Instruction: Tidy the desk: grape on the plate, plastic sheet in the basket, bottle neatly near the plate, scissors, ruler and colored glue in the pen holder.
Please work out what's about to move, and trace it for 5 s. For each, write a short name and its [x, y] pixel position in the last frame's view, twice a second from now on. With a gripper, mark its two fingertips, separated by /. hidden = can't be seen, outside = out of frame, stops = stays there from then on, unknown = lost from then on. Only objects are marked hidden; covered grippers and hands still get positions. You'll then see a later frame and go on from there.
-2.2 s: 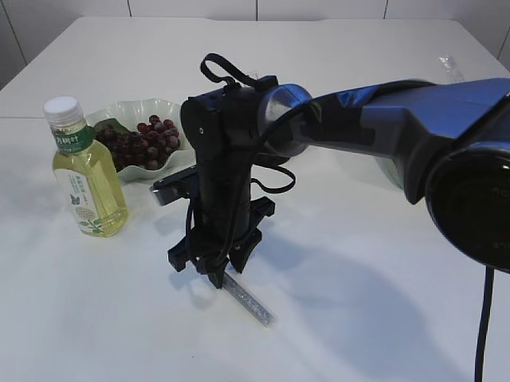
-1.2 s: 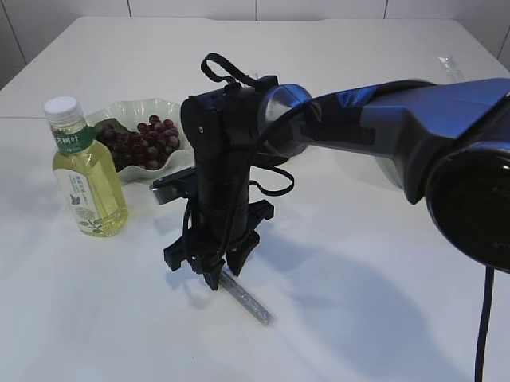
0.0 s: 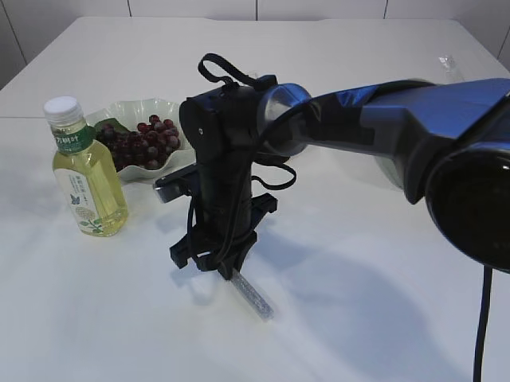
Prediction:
silver glitter glue tube: [233, 275] [248, 232] [285, 234] [324, 131] [309, 58] [286, 46] [280, 59] [281, 85] [282, 114] stops
robot's right gripper: [226, 273]/[230, 270] [230, 219]/[234, 216] [273, 227]/[276, 224] [308, 133]/[311, 131] [311, 33]/[314, 33] [278, 32]/[281, 32] [275, 55]/[278, 54] [275, 59]/[279, 58] [266, 62]/[287, 56] [283, 51]/[307, 46] [329, 4]/[360, 3]

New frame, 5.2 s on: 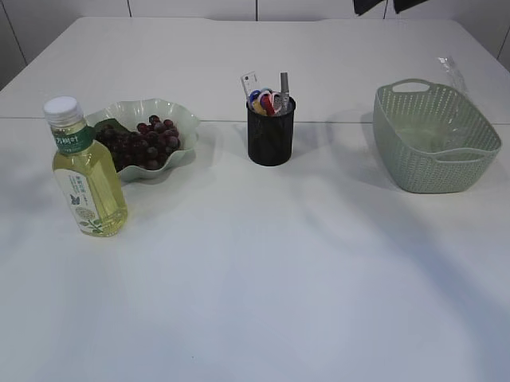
robot's right gripper: [358, 6]/[393, 5] outside outside stops

